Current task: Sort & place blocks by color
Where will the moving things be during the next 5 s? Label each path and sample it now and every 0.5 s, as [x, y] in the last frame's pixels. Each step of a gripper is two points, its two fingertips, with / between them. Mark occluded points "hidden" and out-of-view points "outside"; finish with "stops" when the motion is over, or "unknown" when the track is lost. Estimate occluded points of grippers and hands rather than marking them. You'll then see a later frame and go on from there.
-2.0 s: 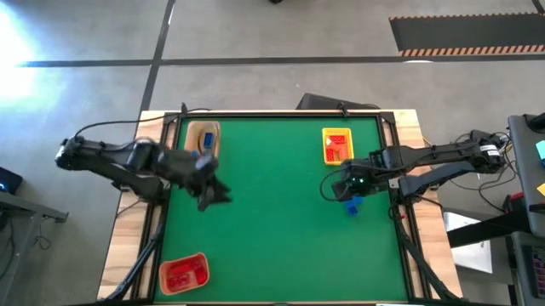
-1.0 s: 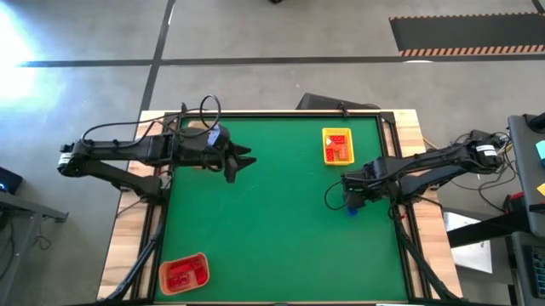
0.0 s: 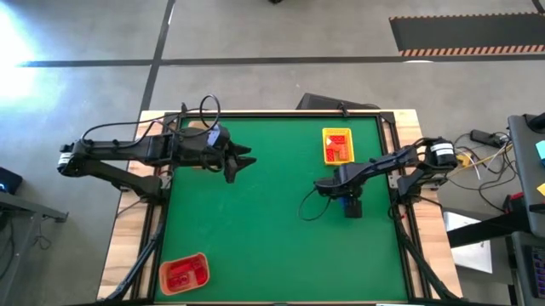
long blue block: [347, 201] hidden hidden [212, 162] [214, 151] [208, 148] [204, 152] stops
robot's left gripper: [251, 149]/[255, 158] [251, 149]/[255, 157] [229, 112]/[233, 120] [215, 99]/[220, 105] [211, 96]/[214, 101] [212, 97]/[216, 101] [221, 101]/[225, 106] [226, 103]/[231, 109] [226, 103]/[232, 109] [228, 104]/[234, 111] [231, 106]/[237, 112]
robot's right gripper: [354, 203]/[353, 192] [341, 203]/[340, 196] [276, 183]/[276, 176] [227, 179]/[226, 173] [210, 145]/[211, 140] [213, 148]/[217, 135] [285, 172]/[292, 161] [327, 194]/[339, 183] [343, 209]/[356, 201] [346, 215]/[358, 208] [345, 214]/[350, 211]

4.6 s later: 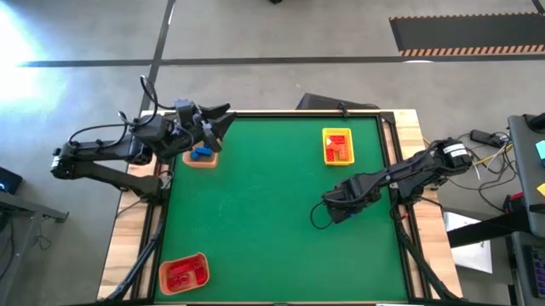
small blue block: [352, 211] hidden hidden [294, 178] [289, 172] [288, 173] [288, 170] [281, 163] [260, 154] [233, 148] [205, 142]
robot's left gripper: [229, 104]/[235, 111] [232, 107]/[238, 113] [253, 126]/[257, 137] [277, 145]/[280, 163] [283, 155]/[283, 177] [293, 160]/[291, 180] [293, 163]/[292, 173] [288, 159]/[288, 168] [256, 136]/[258, 144] [208, 124]/[214, 128] [202, 131]/[212, 136]
robot's right gripper: [346, 215]/[357, 209] [342, 213]/[347, 210] [311, 184]/[315, 182] [297, 176]/[297, 174] [289, 166]/[287, 166] [288, 166]/[286, 167] [288, 165]/[286, 166] [291, 160]/[289, 162] [306, 151]/[309, 153] [306, 150]/[311, 151] [307, 153]/[311, 149]

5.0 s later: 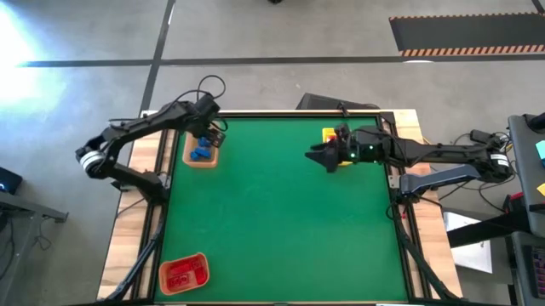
robot's left gripper: [203, 131]/[213, 136] [217, 141]/[221, 151] [211, 161]/[211, 163] [210, 167]/[210, 167] [215, 173]/[215, 173] stops
robot's right gripper: [307, 153]/[311, 148] [331, 154]/[338, 142] [353, 154]/[359, 142] [351, 165]/[355, 150] [345, 166]/[351, 151] stops

